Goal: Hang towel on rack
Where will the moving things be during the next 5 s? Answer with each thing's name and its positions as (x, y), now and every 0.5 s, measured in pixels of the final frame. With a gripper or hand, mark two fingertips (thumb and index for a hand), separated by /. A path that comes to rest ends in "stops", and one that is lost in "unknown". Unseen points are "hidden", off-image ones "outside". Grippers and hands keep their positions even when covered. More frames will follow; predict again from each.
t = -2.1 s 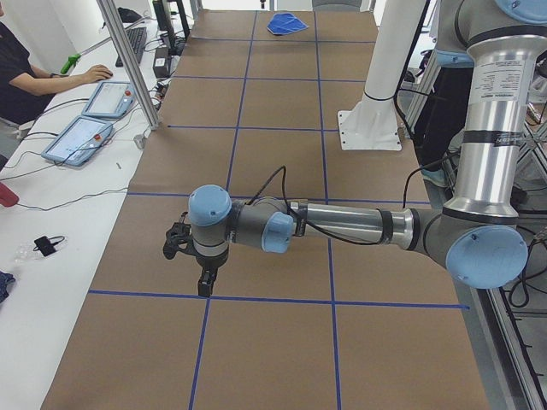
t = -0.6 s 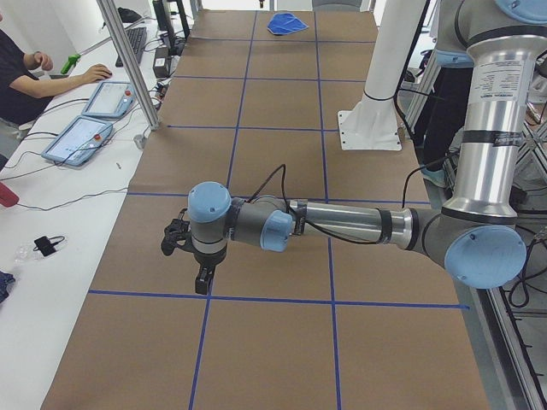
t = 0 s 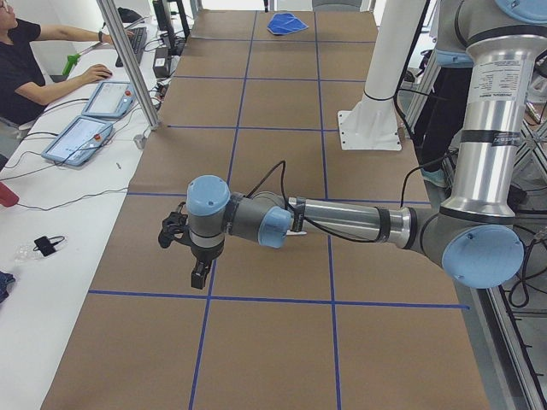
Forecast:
blue towel: (286, 24) (286, 24) (286, 24) (286, 24) (286, 24) (286, 24) (286, 24) (284, 24) (278, 24) (258, 21) (239, 25)
hand on the left: (124, 39)/(133, 33) (125, 39)/(136, 34) (126, 39)/(139, 34) (127, 39)/(139, 35) (126, 39)/(139, 35) (121, 44)/(130, 43) (115, 48)/(120, 51) (120, 47)/(127, 46) (125, 44)/(135, 39) stops
robot's right gripper: (268, 14)/(267, 7) (274, 17)/(268, 11) (274, 20)/(268, 17) (276, 21)/(268, 19) (278, 24)/(270, 21) (277, 24)/(269, 21) (277, 25)/(270, 22) (275, 25)/(273, 24) (268, 22)/(268, 22) (248, 8)/(248, 8) (231, 7)/(231, 7)

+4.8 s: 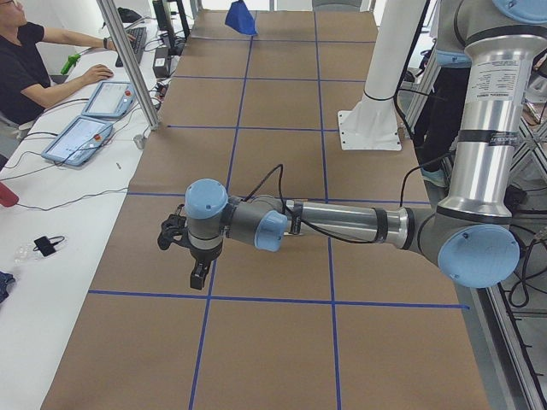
blue towel: (241, 18) (235, 36) (229, 55) (238, 66) (247, 77) (256, 89) (257, 90) (257, 90) (256, 94) (252, 107) (255, 131)
hand on the left: (125, 44)/(135, 38) (125, 44)/(135, 38) (125, 44)/(135, 38) (125, 42)/(136, 36) (126, 41)/(138, 35) (126, 40)/(139, 34) (90, 52)/(99, 52) (68, 59)/(75, 61) outside outside outside
hand on the right: (104, 70)/(113, 73) (104, 70)/(113, 73) (104, 70)/(113, 73) (104, 70)/(113, 73) (104, 70)/(113, 73) (104, 70)/(113, 73) (81, 62)/(88, 64) (67, 58)/(74, 60) outside outside outside
robot's left gripper: (200, 285)/(211, 256) (184, 267)/(192, 239) (179, 199)/(182, 175) (205, 137)/(202, 117) (229, 103)/(221, 85) (243, 93)/(235, 75) (246, 89)/(238, 73) (247, 87)/(243, 79) (244, 83)/(244, 83) (247, 86)/(247, 86) (251, 99)/(250, 99)
robot's right gripper: (236, 4)/(236, 4) (228, 18)/(228, 17) (232, 35)/(232, 35) (246, 51)/(246, 51) (260, 66)/(259, 66) (261, 68)/(261, 68) (261, 67)/(261, 67) (261, 67)/(261, 67) (262, 67)/(261, 67) (267, 59)/(260, 52) (267, 38)/(260, 28)

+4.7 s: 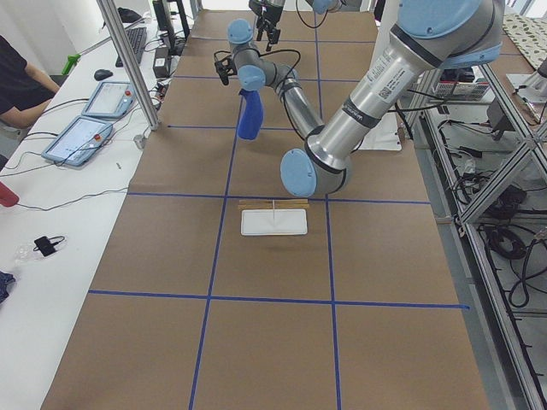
blue towel: (250, 112) (257, 142) (263, 172) (269, 193) (275, 205) (276, 210) (276, 212) (275, 214) hidden hidden hidden
robot's left gripper: (249, 92)/(249, 91) (254, 107)/(254, 107) (258, 145)/(258, 145) (265, 185)/(265, 185) (271, 216)/(271, 215) (269, 232)/(269, 230) (265, 254)/(264, 234) (250, 272)/(250, 246) (233, 276)/(239, 249) (227, 286)/(233, 257) (229, 292)/(234, 262)
robot's right gripper: (268, 50)/(259, 40) (267, 32)/(261, 23) (265, 27)/(262, 18) (266, 28)/(263, 20) (266, 28)/(264, 20) (266, 28)/(264, 20) (268, 23)/(267, 14) (261, 12)/(261, 4) (262, 9)/(263, 1) (266, 13)/(267, 6) (265, 15)/(267, 8)

